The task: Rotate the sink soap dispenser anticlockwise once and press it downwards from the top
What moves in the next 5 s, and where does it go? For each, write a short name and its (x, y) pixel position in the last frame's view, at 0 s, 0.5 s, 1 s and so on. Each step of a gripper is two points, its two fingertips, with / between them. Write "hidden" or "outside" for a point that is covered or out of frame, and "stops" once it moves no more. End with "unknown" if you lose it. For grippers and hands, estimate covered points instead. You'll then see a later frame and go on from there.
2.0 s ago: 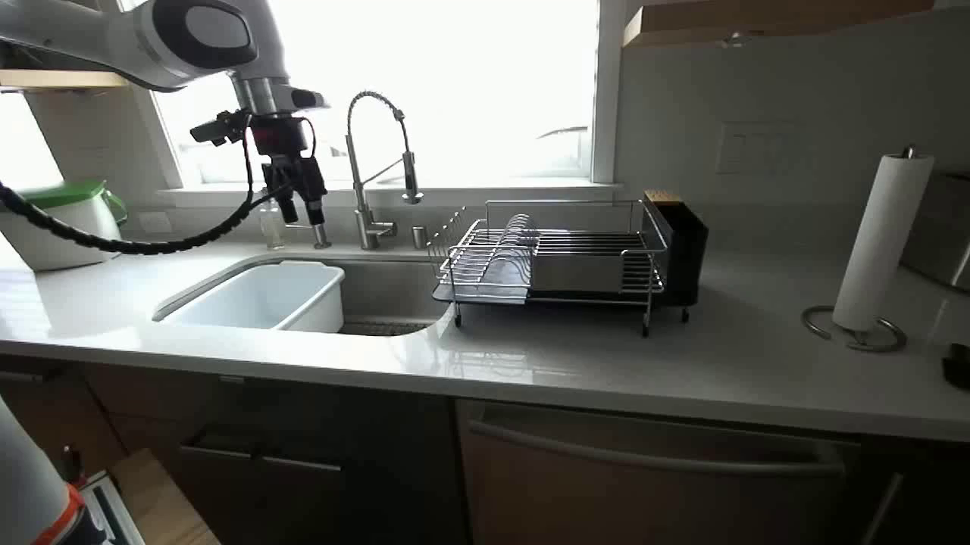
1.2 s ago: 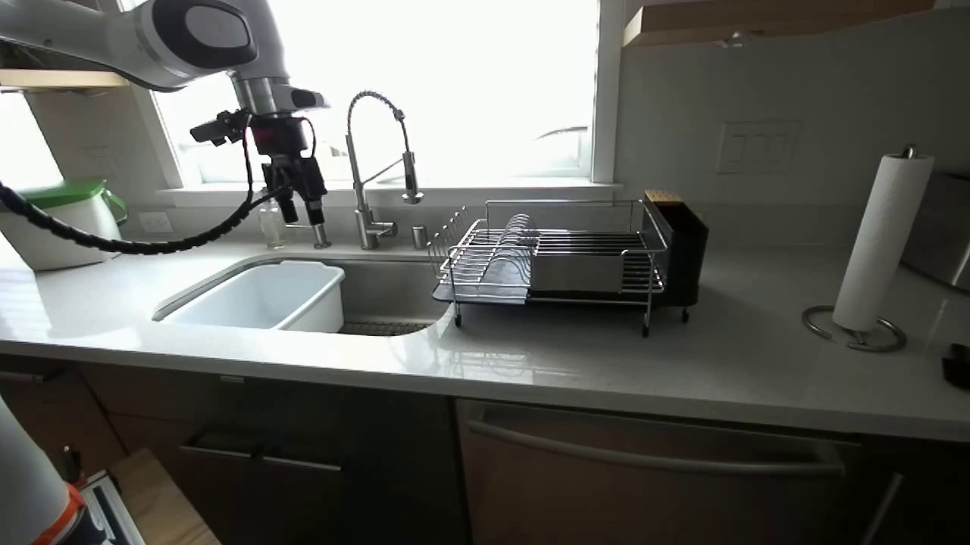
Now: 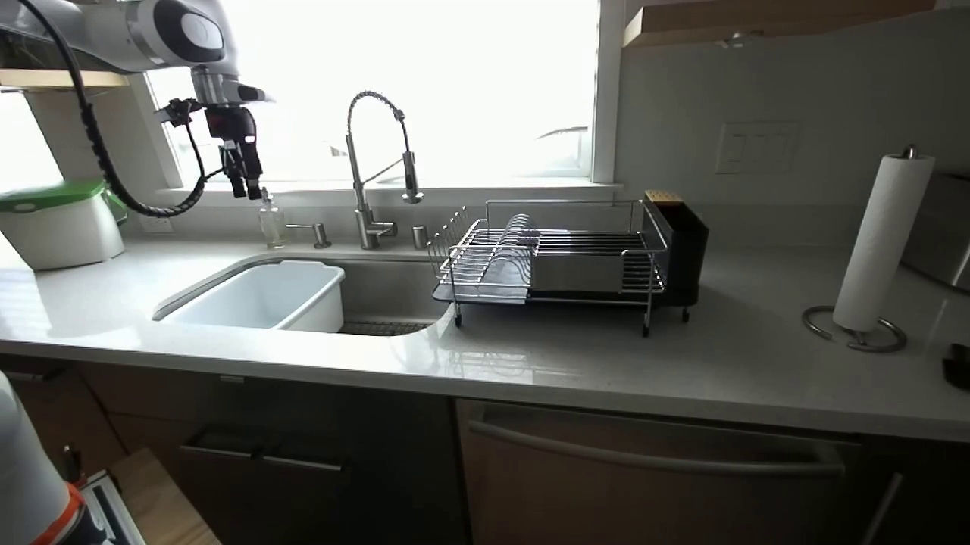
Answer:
gripper: (257, 200)/(243, 199) (251, 198)/(243, 193) (252, 196)/(244, 191) (260, 219)/(254, 211) (281, 234)/(279, 221) (288, 235)/(286, 219) (290, 239)/(286, 223) (295, 242)/(288, 226) (307, 240)/(299, 226) stops

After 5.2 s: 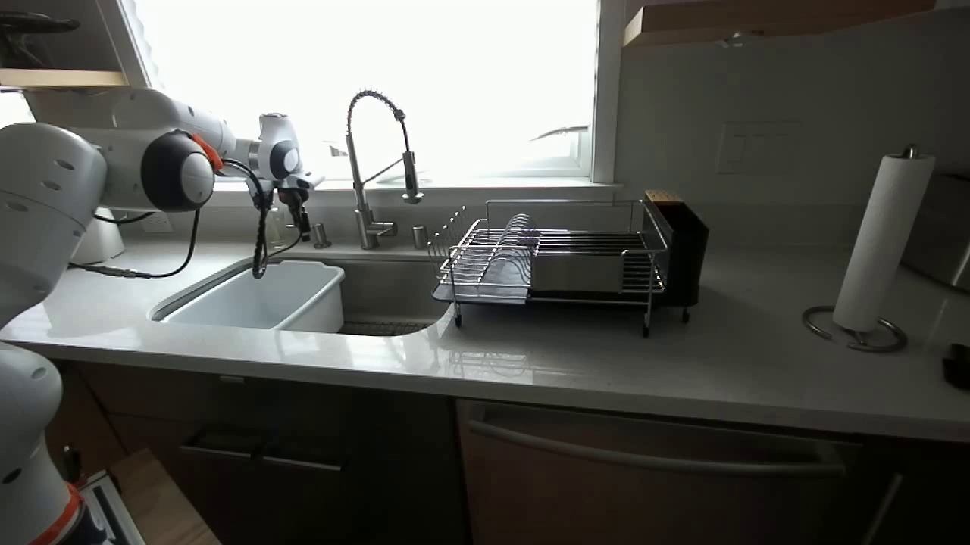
gripper: (307, 241)/(299, 226) (306, 245)/(297, 231) (312, 245)/(300, 233) (309, 227)/(292, 216) (311, 226)/(294, 216) stops

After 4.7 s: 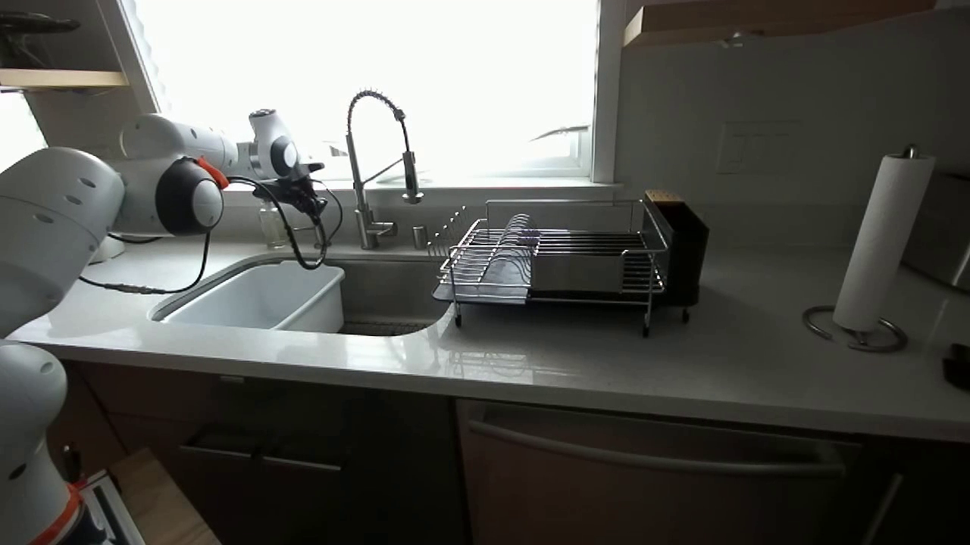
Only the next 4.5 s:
gripper: (318, 224)/(318, 224) (318, 225)/(318, 225) (318, 226)/(318, 226) (319, 227)/(318, 227) (318, 227)/(317, 227) (316, 224)/(315, 224) (308, 222)/(308, 222) (300, 199)/(300, 199) (284, 181)/(271, 178) (272, 160)/(244, 156)

